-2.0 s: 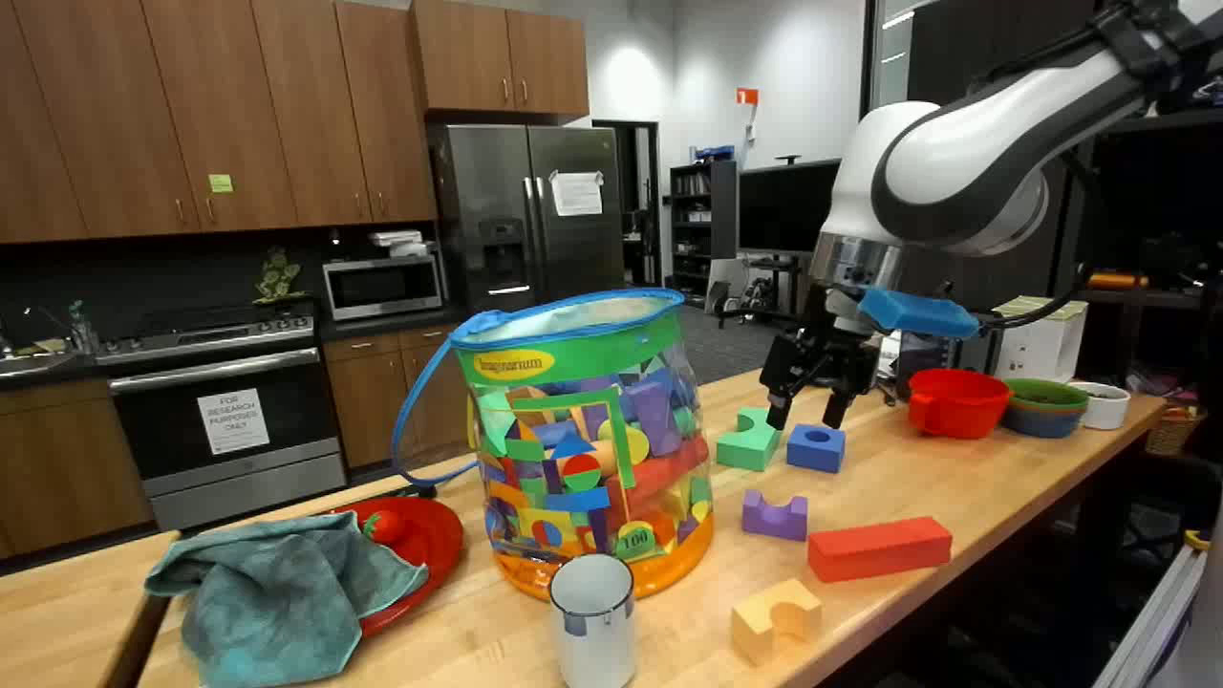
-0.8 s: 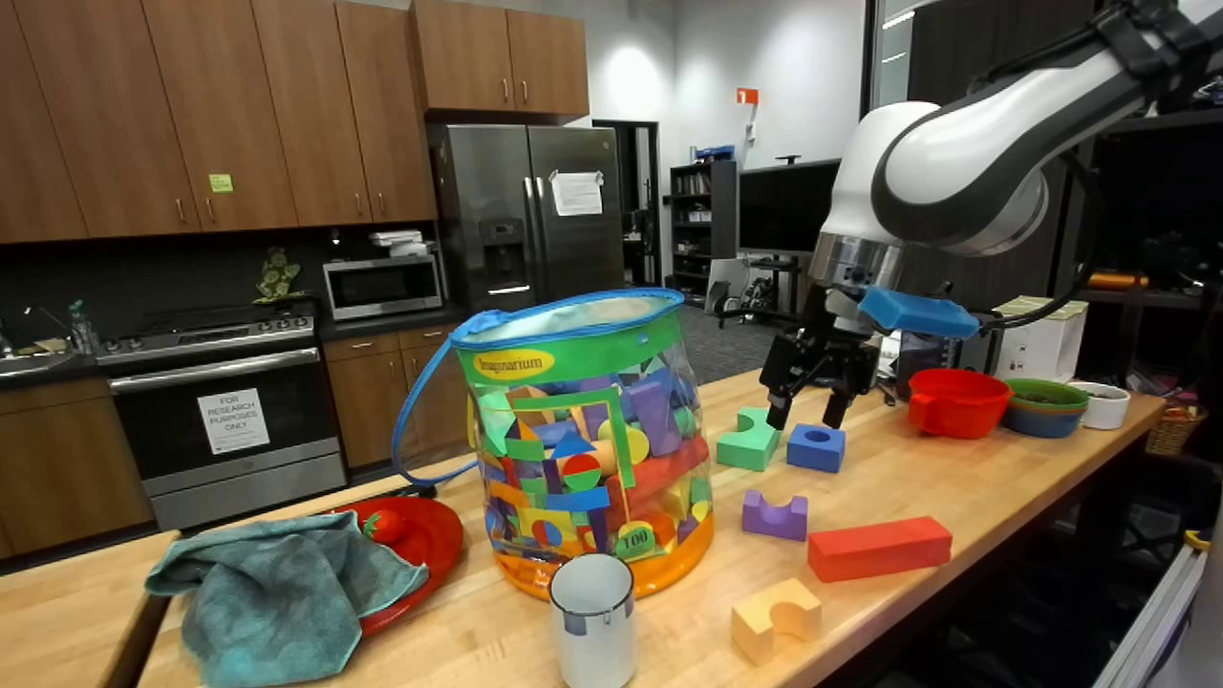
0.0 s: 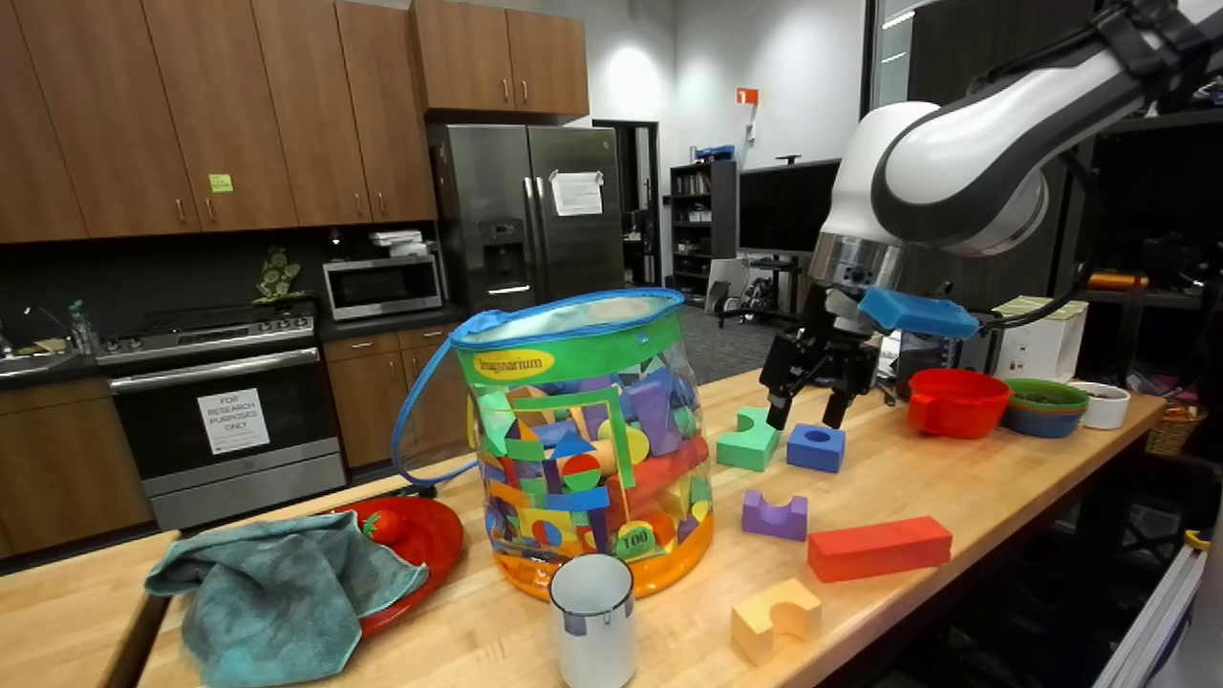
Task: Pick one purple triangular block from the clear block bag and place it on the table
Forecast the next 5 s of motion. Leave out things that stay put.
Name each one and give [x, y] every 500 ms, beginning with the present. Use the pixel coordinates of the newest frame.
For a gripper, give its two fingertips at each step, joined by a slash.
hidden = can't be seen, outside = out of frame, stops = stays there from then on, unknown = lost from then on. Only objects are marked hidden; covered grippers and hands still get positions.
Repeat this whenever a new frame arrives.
gripper: [827, 427]/[777, 429] [826, 424]/[777, 426] [783, 360]/[736, 355] [728, 290]/[686, 285] [675, 258]/[638, 253] [629, 267]/[595, 259] [619, 294]/[586, 286] [623, 300]/[591, 292] [623, 301]/[591, 293] [615, 301]/[593, 294] [598, 322]/[582, 316]

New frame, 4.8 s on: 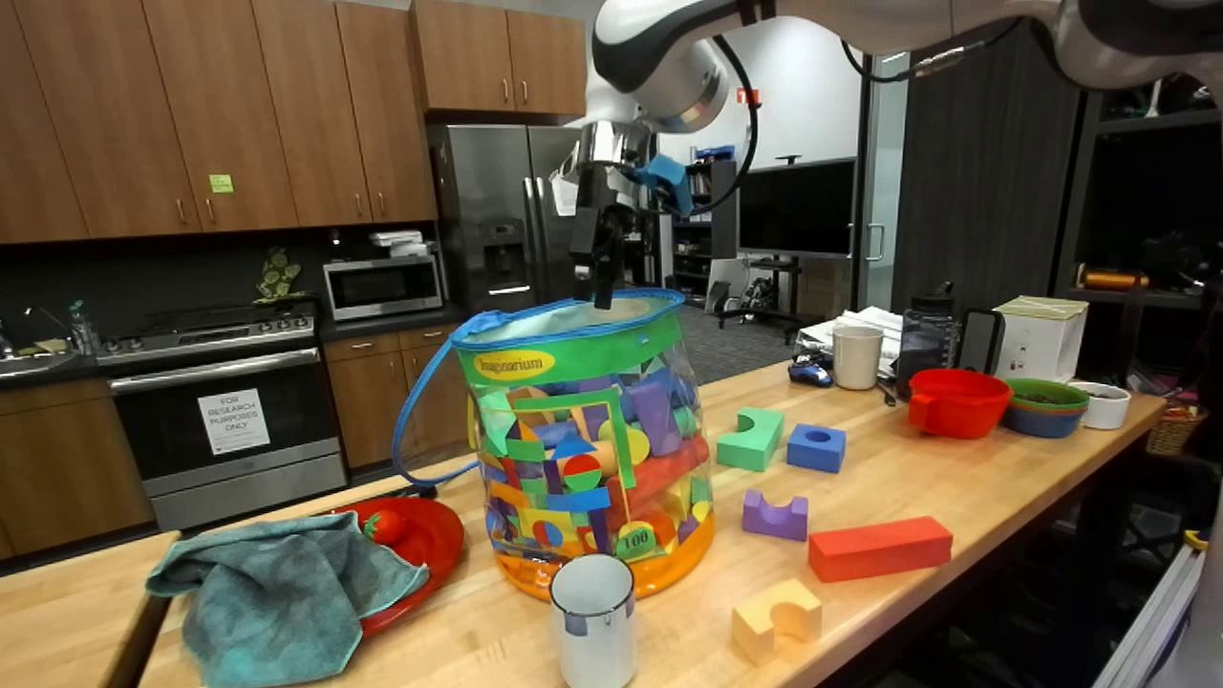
purple triangular block: [596, 403] [596, 403] [596, 403] [596, 403] [596, 403] [596, 403] [596, 403] [596, 392] [593, 348] [584, 292] [603, 258]
gripper: [603, 310]/[585, 303] [601, 335]/[588, 334] [612, 335]/[606, 340] [609, 332]/[604, 337] [605, 352]/[603, 357] [610, 374]/[608, 382] [595, 400]/[590, 417] [590, 394]/[588, 406] [588, 344]/[585, 355] [572, 285]/[568, 294] [586, 249]/[582, 259]

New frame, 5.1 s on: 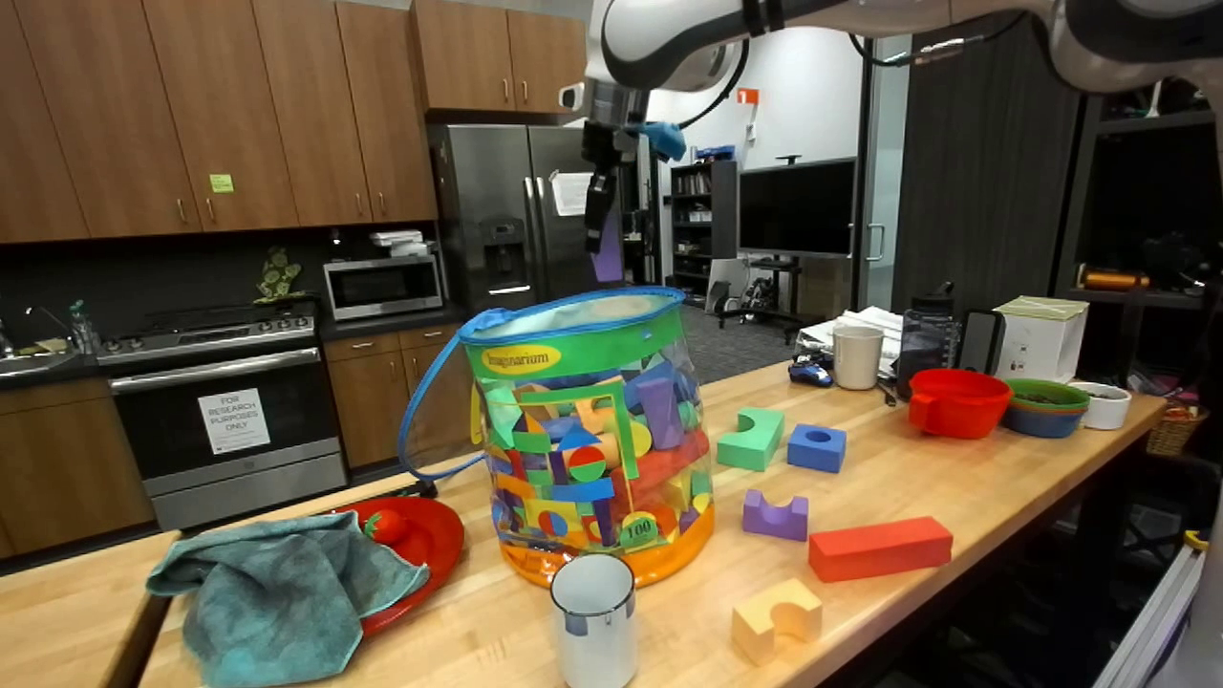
purple triangular block: [608, 248] [652, 242] [688, 272] [700, 320] [712, 368] [722, 412] [724, 434] [720, 467] [703, 468] stops
clear block bag: [590, 438] [590, 438] [590, 438] [587, 438] [583, 439] [578, 441] [575, 441] [573, 443] stops
gripper: [596, 242]/[592, 252] [645, 230]/[640, 241] [681, 264]/[671, 276] [688, 314]/[673, 326] [710, 346]/[693, 360] [722, 396]/[704, 412] [726, 420]/[708, 437] [720, 420]/[701, 437] [726, 409]/[694, 438] stops

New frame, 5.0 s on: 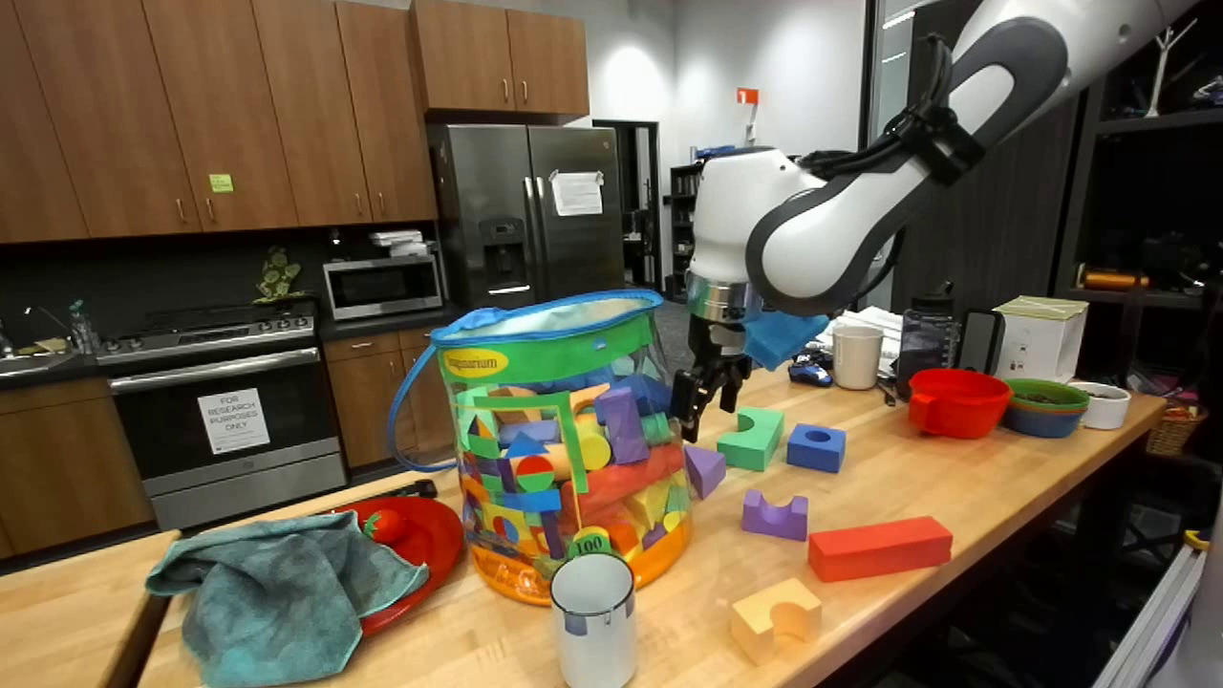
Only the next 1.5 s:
gripper: [725, 411]/[691, 439] [724, 411]/[689, 439] [725, 400]/[689, 426] [745, 361]/[709, 386]

